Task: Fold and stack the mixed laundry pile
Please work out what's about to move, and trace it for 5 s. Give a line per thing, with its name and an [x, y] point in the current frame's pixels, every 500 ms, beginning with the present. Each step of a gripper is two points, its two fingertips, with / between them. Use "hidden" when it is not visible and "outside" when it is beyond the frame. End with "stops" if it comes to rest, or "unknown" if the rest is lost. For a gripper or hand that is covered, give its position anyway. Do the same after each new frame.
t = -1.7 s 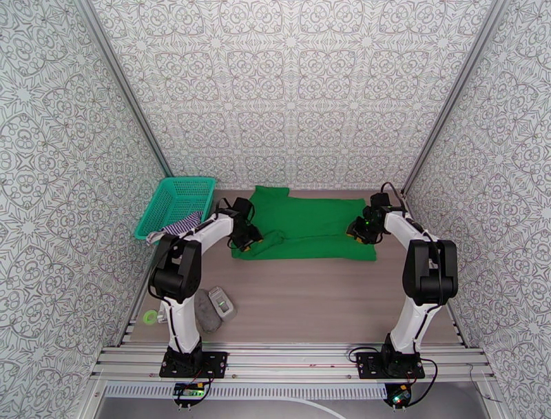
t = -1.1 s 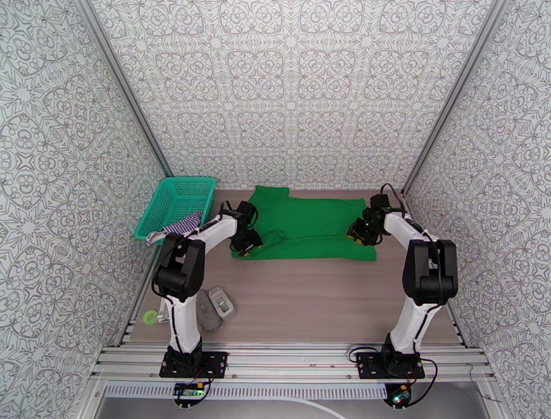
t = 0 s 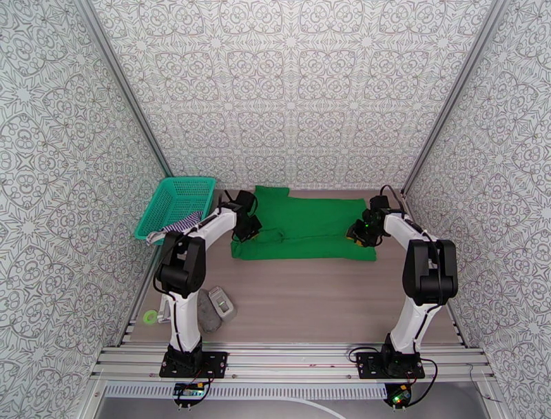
green t-shirt: [303, 227] [303, 227] [303, 227] [303, 227] [303, 225] [303, 226] [303, 230] [302, 233] [302, 240] [303, 248] [303, 250]
left gripper: [252, 239]/[259, 234] [249, 228]/[257, 221] [248, 228]/[257, 221] [242, 244]/[253, 236] [238, 252]/[247, 247] [241, 251]/[246, 249] [246, 250]/[251, 248] [250, 250]/[255, 247] [251, 240]/[256, 236] [248, 224]/[255, 219] [249, 214]/[257, 209]
right gripper: [346, 236]/[362, 246] [348, 236]/[363, 244] [354, 229]/[368, 237] [362, 241]/[377, 250] [369, 245]/[378, 252] [367, 242]/[374, 247] [360, 242]/[370, 249] [352, 242]/[365, 251] [353, 233]/[367, 242] [360, 216]/[374, 226] [360, 213]/[375, 222]

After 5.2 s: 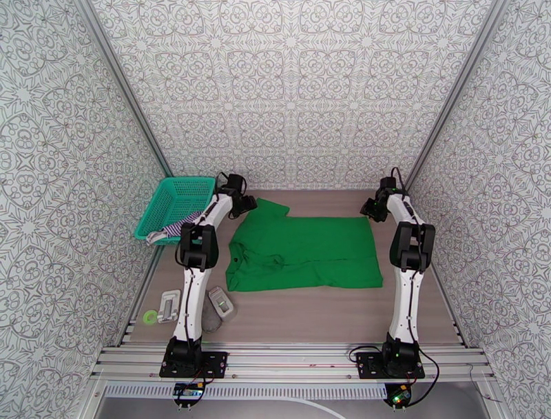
left gripper: [251, 211]/[257, 206] [251, 212]/[257, 206] [251, 212]/[256, 208] [253, 211]/[256, 208] [253, 211]/[255, 208] [251, 211]/[253, 209] [248, 211]/[250, 209] [247, 215]/[248, 213] [245, 228]/[246, 226] [253, 232]/[256, 229] [263, 232]/[269, 229]
right gripper: [360, 213]/[375, 222] [361, 216]/[375, 222] [360, 215]/[368, 220] [359, 214]/[364, 218] [361, 216]/[365, 219] [364, 218]/[368, 221] [367, 219]/[370, 222] [371, 224]/[374, 227] [375, 232]/[377, 235] [369, 234]/[376, 240] [362, 235]/[374, 243]

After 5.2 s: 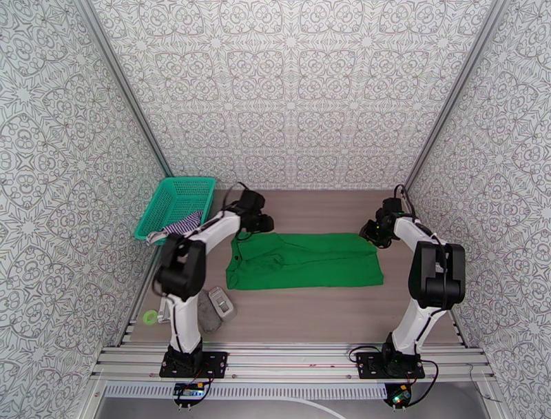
green t-shirt: [304, 260] [304, 260] [304, 260] [304, 260] [304, 260] [304, 260] [304, 260] [306, 253] stops
left gripper: [267, 233]/[274, 229] [270, 235]/[277, 232] [273, 236]/[280, 235] [275, 237]/[279, 236] [274, 243]/[278, 242] [274, 258]/[278, 256] [249, 269]/[261, 263] [249, 248]/[257, 243] [259, 219]/[263, 216] [264, 207]/[269, 202] [260, 206]/[265, 199]
right gripper: [359, 235]/[373, 245] [359, 235]/[373, 245] [359, 235]/[373, 245] [359, 235]/[373, 245] [359, 236]/[373, 245] [359, 237]/[374, 247] [356, 236]/[371, 245] [353, 242]/[367, 250] [343, 256]/[357, 264] [335, 269]/[350, 276] [332, 274]/[348, 279]

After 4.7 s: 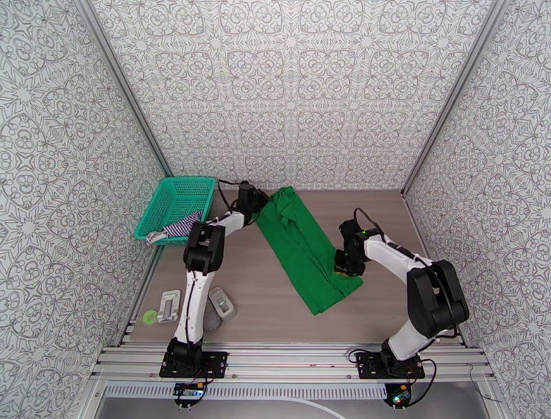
green t-shirt: [307, 249] [305, 249] [299, 257] [298, 259] [300, 258] [303, 257] [304, 257] [304, 257] [306, 256] [310, 254] [311, 253]
left gripper: [264, 205]/[269, 199] [257, 206]/[263, 199] [267, 211]/[272, 204] [285, 220]/[292, 214] [294, 220]/[300, 215] [300, 218]/[305, 213] [291, 207]/[298, 200] [278, 205]/[285, 198] [268, 233]/[276, 226] [271, 270]/[286, 263] [269, 302]/[289, 297]
right gripper: [334, 272]/[350, 277] [331, 275]/[347, 281] [319, 294]/[336, 299] [330, 276]/[347, 279] [333, 261]/[350, 265] [332, 250]/[350, 255] [322, 230]/[338, 235] [311, 211]/[326, 217] [313, 211]/[326, 217] [325, 211]/[339, 218] [338, 257]/[352, 264]

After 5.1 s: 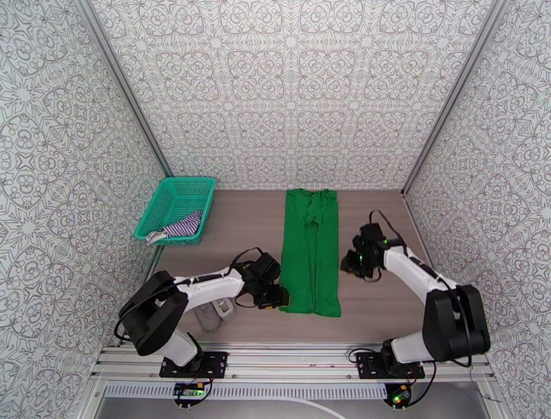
green t-shirt: [311, 253] [311, 253] [310, 255] [308, 259] [308, 259] [308, 259] [308, 259] [308, 259] [308, 252] [308, 242] [307, 232]
left gripper: [269, 309]/[289, 303] [276, 307]/[288, 303] [280, 308]/[286, 305] [276, 316]/[284, 312] [276, 318]/[287, 311] [278, 319]/[289, 312] [279, 318]/[286, 313] [279, 317]/[284, 314] [280, 300]/[284, 297] [282, 275]/[285, 271] [281, 241]/[284, 237]
right gripper: [340, 268]/[355, 276] [335, 290]/[350, 297] [333, 308]/[347, 315] [335, 314]/[353, 322] [332, 317]/[354, 327] [337, 319]/[356, 328] [336, 319]/[353, 326] [336, 318]/[349, 325] [335, 301]/[343, 306] [334, 275]/[338, 279] [330, 239]/[334, 243]

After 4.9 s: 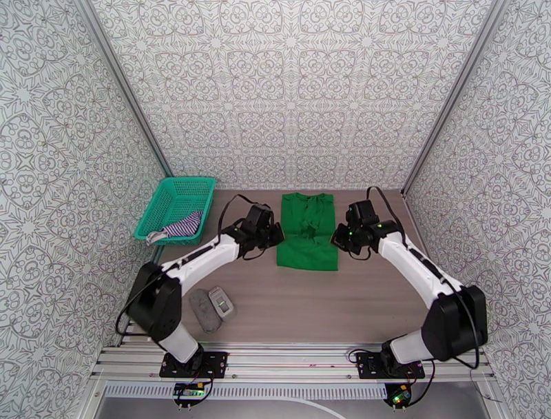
left gripper: [282, 242]/[284, 239] [281, 234]/[284, 231] [282, 233]/[286, 229] [283, 232]/[288, 228] [273, 226]/[279, 220] [287, 239]/[293, 233] [292, 233]/[296, 229] [288, 228]/[294, 222] [272, 256]/[281, 248] [275, 267]/[285, 260] [280, 261]/[283, 258]
right gripper: [331, 241]/[335, 245] [327, 232]/[331, 235] [325, 229]/[331, 234] [324, 227]/[331, 232] [330, 221]/[343, 230] [312, 232]/[325, 241] [317, 219]/[326, 225] [325, 217]/[336, 224] [333, 252]/[349, 263] [331, 260]/[346, 271] [333, 258]/[342, 264]

